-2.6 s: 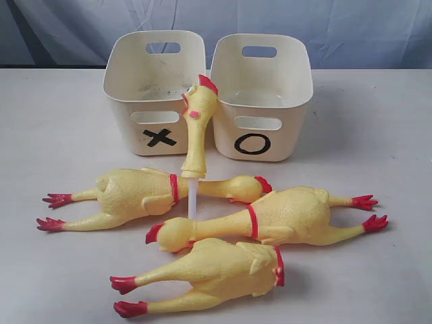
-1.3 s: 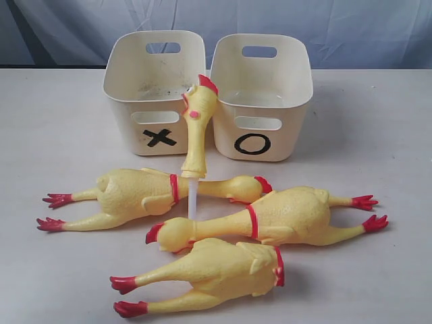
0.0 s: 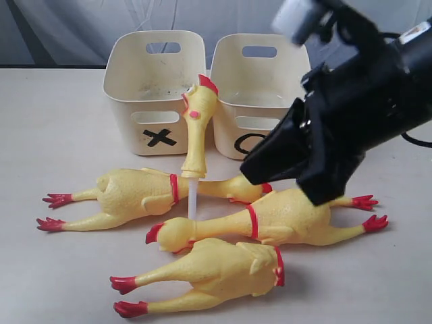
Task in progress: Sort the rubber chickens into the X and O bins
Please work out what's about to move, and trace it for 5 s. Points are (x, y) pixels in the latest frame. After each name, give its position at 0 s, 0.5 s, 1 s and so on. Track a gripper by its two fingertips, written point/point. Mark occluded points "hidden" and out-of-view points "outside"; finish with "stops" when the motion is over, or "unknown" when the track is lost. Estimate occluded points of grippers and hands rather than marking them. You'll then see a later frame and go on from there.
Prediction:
headless rubber chicken body: (208, 277) (208, 277) (208, 277) (225, 294) (158, 204) (86, 41) (133, 24) (155, 79) (171, 77) stops
rubber chicken head with white tube: (197, 135) (197, 135) (197, 135) (197, 135) hidden (197, 135) (197, 135) (197, 135) (197, 135) (183, 105) (166, 66)
robot's right gripper: (240, 182)/(243, 176) (238, 242)/(244, 189) (216, 297)/(217, 233) outside/(240, 285) (202, 260)/(198, 221) (64, 37)/(84, 3) (123, 23)/(150, 20) (97, 41)/(158, 24) (153, 172)/(200, 130) (163, 165)/(222, 172) (188, 140)/(204, 142)

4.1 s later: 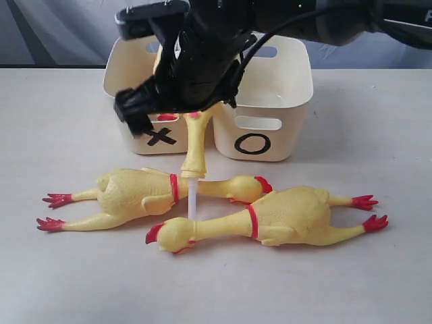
rubber chicken head with white tube: (197, 135) (180, 97) (162, 59) (148, 25) (146, 12) (139, 21) (132, 30) (138, 55) (143, 78) stops
robot's right gripper: (137, 151)/(197, 123) (168, 167)/(215, 174) (186, 112)/(203, 114) (141, 22)/(160, 21) outside (123, 23)/(138, 20) (120, 30)/(135, 27) (118, 59)/(161, 44) (175, 52)/(183, 45) (221, 183)/(221, 183) (278, 226)/(283, 181)

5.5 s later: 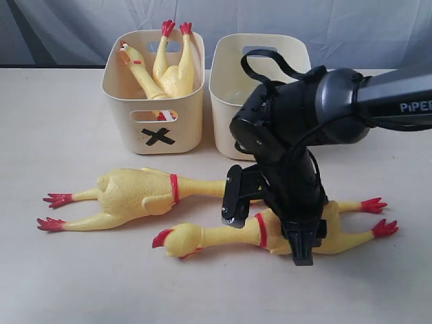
whole rubber chicken: (282, 230) (273, 143) (263, 56) (262, 20) (263, 53) (253, 64) (252, 64) (252, 64) (252, 64) hidden hidden
whole rubber chicken: (149, 196) (149, 196) (149, 196) (149, 196) (149, 196) (149, 196) (149, 196) (147, 193) (147, 182) (152, 162) (157, 142)
robot's right gripper: (315, 267)/(311, 235) (286, 257)/(292, 229) outside outside (250, 49)/(305, 41) (144, 160)/(163, 111) (125, 221)/(135, 168) (131, 241)/(140, 199) (90, 199)/(100, 146) (125, 172)/(137, 117) (126, 171)/(137, 119)

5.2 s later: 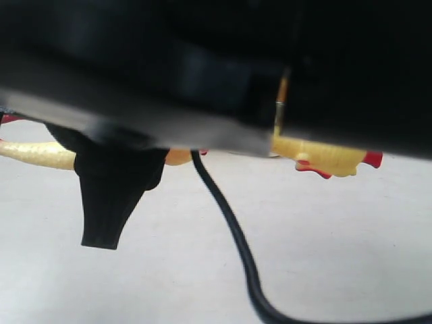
whole rubber chicken: (159, 134) (205, 120) (263, 77) hidden (331, 17) (283, 51) (280, 57) (283, 65) stops
robot's right gripper: (126, 171)/(137, 119) (154, 181)/(156, 134) (246, 119)/(232, 85) (310, 43)/(291, 11) (331, 3)/outside (273, 37)/(250, 20) (282, 37)/(248, 5) (335, 59)/(334, 8) (407, 46)/(408, 45) outside outside

